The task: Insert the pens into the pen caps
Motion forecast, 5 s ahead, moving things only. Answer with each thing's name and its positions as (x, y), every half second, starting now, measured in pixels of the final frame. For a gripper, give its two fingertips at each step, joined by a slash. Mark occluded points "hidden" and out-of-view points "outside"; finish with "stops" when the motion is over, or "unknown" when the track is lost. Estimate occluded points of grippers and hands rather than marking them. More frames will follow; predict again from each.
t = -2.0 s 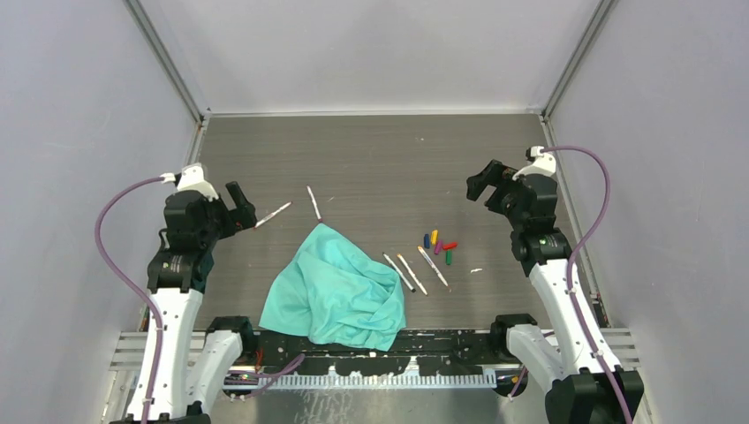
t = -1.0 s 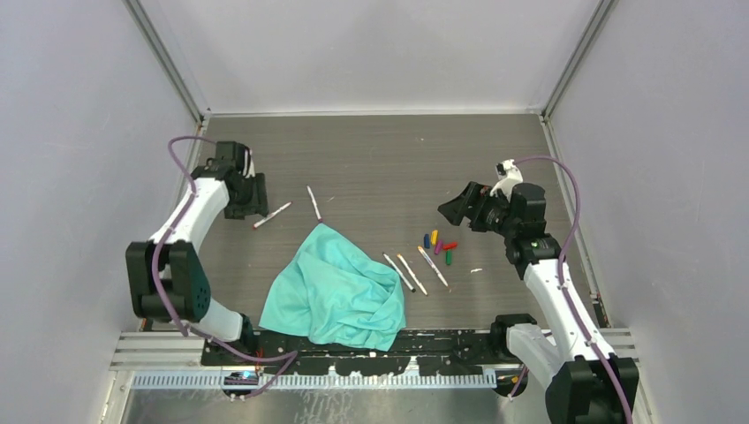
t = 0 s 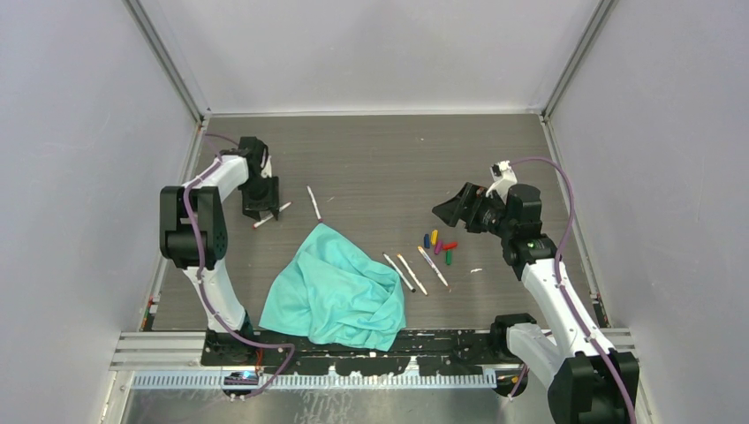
white pen with red tip: (273, 214) (273, 214) (275, 213) (278, 212) (301, 214) (333, 224) (342, 230) (341, 231) (334, 228) (318, 222) (305, 217)
robot's left gripper: (261, 220)/(277, 218) (264, 219)/(279, 217) (264, 218)/(280, 217) (276, 220)/(278, 220) (289, 223)/(290, 223) (335, 231)/(336, 232) (342, 239)/(342, 239) (339, 237)/(345, 242) (341, 238)/(343, 239) (322, 231)/(324, 232) (299, 221)/(301, 222)
robot's right gripper: (434, 209)/(456, 212) (432, 210)/(454, 214) (430, 212)/(451, 215) (429, 213)/(450, 216) (415, 221)/(434, 223) (357, 220)/(370, 219) (343, 213)/(351, 212) (343, 212)/(344, 212) (338, 211)/(339, 211) (347, 218)/(365, 215) (421, 213)/(444, 219)

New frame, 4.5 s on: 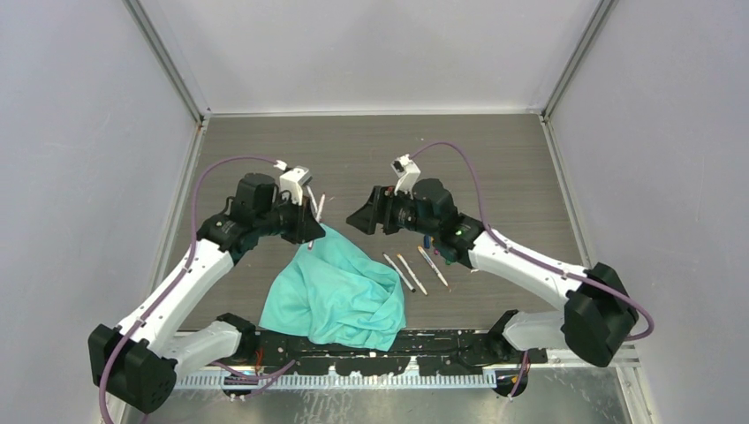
white pen with red tip: (316, 221) (304, 216) (294, 212) stops
robot's left gripper: (321, 230)/(323, 231) (299, 222)/(301, 222) stops
robot's right gripper: (349, 218)/(368, 214) (423, 216)/(446, 223) (440, 235)/(459, 240) (437, 235)/(454, 239) (435, 240)/(451, 244) (438, 244)/(453, 248) (442, 250)/(452, 253) (443, 255)/(454, 257) (447, 254)/(458, 255) (448, 253)/(458, 254) (450, 253)/(451, 253)

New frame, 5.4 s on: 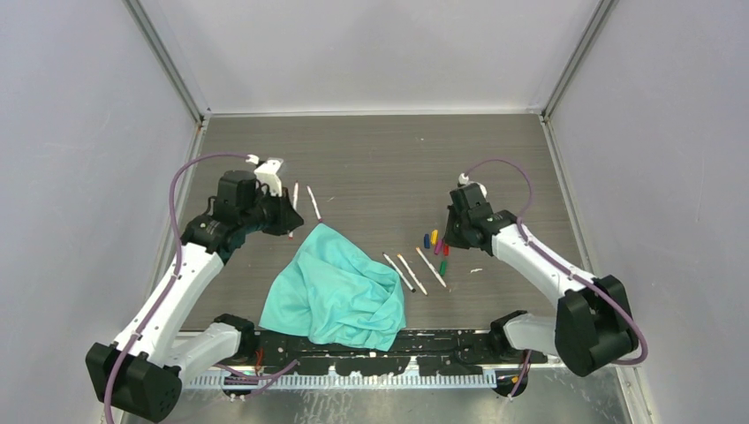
white pen with red tip: (294, 210) (333, 224) (340, 231) (343, 233) (343, 234) (344, 235) (344, 235) (344, 236) (341, 240) (337, 247) (335, 242)
red pen cap: (446, 249) (401, 236) (375, 217) (368, 208) (363, 199) (360, 196) (358, 199) (355, 203) (352, 212) (347, 218) (345, 214)
robot's left gripper: (299, 220)/(301, 220) (342, 235)/(343, 236) (347, 242)/(348, 243) (349, 244)/(350, 245) (350, 246)/(351, 247) (350, 248)/(351, 249) (350, 248)/(351, 249) (349, 249)/(350, 250) (348, 250)/(349, 251) (343, 258)/(344, 259) (342, 257)/(343, 258)
robot's right gripper: (446, 241)/(448, 242) (400, 225)/(402, 226) (375, 205)/(377, 206) (369, 197)/(370, 198) (365, 188)/(366, 188) (361, 184)/(362, 185) (358, 187)/(360, 188) (357, 192)/(358, 192) (353, 200)/(354, 201) (348, 211)/(350, 211) (346, 216)/(347, 216)

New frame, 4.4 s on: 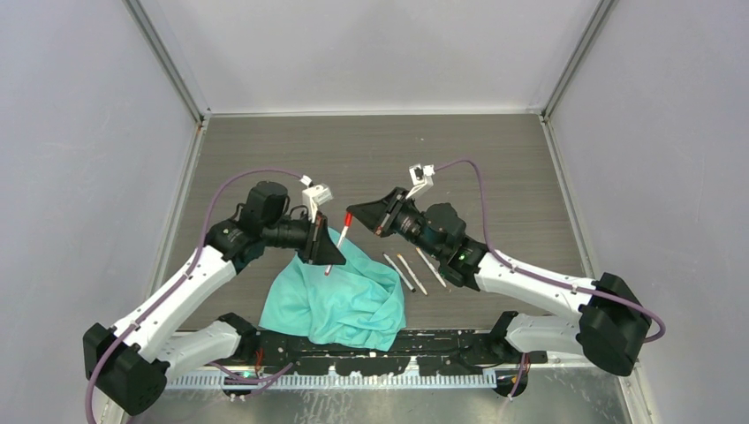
white pen with red tip: (337, 247) (336, 243) (334, 238) (334, 232) (337, 236) (338, 239) (338, 243) (333, 256) (329, 264) (323, 238) (286, 209)
red pen cap: (348, 219) (345, 215) (342, 211) (341, 205) (344, 209) (347, 215) (347, 219) (340, 232) (336, 240) (335, 217) hidden
robot's left gripper: (344, 257)/(345, 258) (342, 257)/(343, 258) (341, 257)/(342, 258) (341, 241)/(342, 242) (345, 246)/(346, 247) (347, 249)/(348, 251) (347, 251)/(348, 252) (342, 263)/(342, 264) (336, 275)/(337, 276) (332, 244)/(333, 245) (288, 220)/(290, 220)
robot's right gripper: (349, 210)/(350, 210) (346, 216)/(347, 216) (346, 217)/(348, 216) (350, 235)/(370, 226) (356, 219)/(369, 212) (347, 206)/(352, 201) (341, 208)/(342, 207) (334, 223)/(335, 221) (329, 237)/(330, 235) (344, 229)/(359, 220) (388, 207)/(411, 206)

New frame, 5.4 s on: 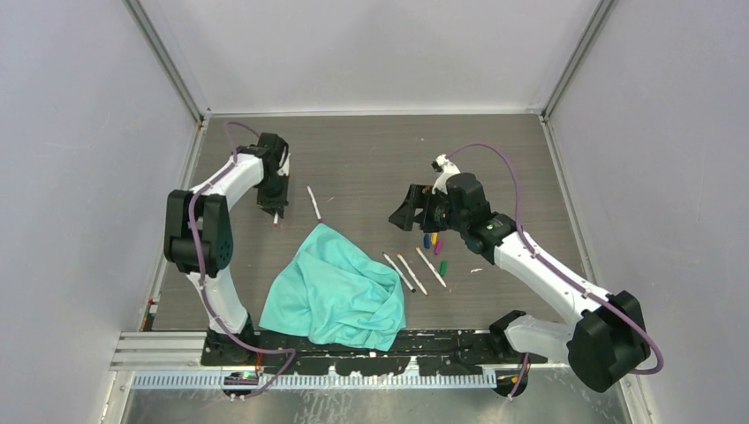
white pen with purple tip: (314, 204) (314, 204) (314, 204) (314, 204) (314, 204) (314, 189) (314, 173) (356, 202) (372, 218) (371, 221) (355, 232)
robot's left gripper: (278, 216)/(280, 216) (268, 225)/(281, 225) (263, 209)/(285, 208) (306, 209)/(323, 207) (309, 217)/(321, 215) (315, 216)/(316, 216) (311, 197)/(312, 197) (349, 227)/(349, 228) (362, 242)/(362, 242) (360, 240)/(365, 246) (364, 238)/(366, 239)
robot's right gripper: (390, 218)/(414, 218) (394, 220)/(419, 220) (401, 221)/(427, 222) (403, 222)/(429, 223) (402, 225)/(428, 226) (402, 226)/(427, 228) (400, 221)/(424, 222) (382, 215)/(394, 208) (374, 208)/(383, 206) (371, 206)/(372, 206) (356, 217)/(357, 216)

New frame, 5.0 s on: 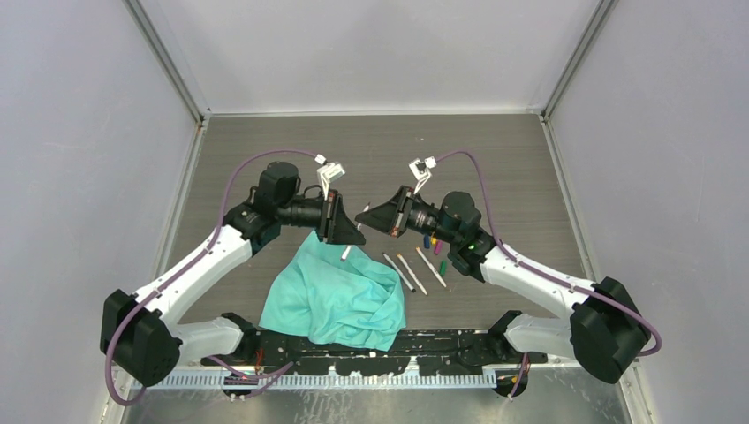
white pen with purple tip: (356, 232) (348, 229) (329, 220) (314, 213) (315, 214) (316, 216) (316, 216) (317, 216) (322, 217) (342, 223) (346, 224)
purple pen cap: (438, 247) (438, 247) (438, 247) (438, 247) (438, 247) (438, 247) (440, 246) (441, 245) (444, 243) (408, 203) (372, 183)
robot's left gripper: (364, 237)/(366, 239) (354, 232)/(355, 233) (319, 216)/(321, 216) (319, 217)/(320, 218) (319, 218)/(321, 218) (320, 218)/(322, 219) (321, 219)/(322, 219) (321, 219)/(322, 219) (325, 221)/(327, 221) (353, 229)/(353, 230) (356, 230)/(356, 231)
robot's right gripper: (357, 217)/(357, 217) (363, 214)/(378, 212) (426, 218)/(447, 223) (437, 233)/(450, 235) (438, 244)/(447, 246) (437, 245)/(445, 246) (438, 244)/(448, 245) (438, 241)/(447, 242) (443, 240)/(448, 241) (407, 194)/(411, 195) (368, 171)/(371, 171)

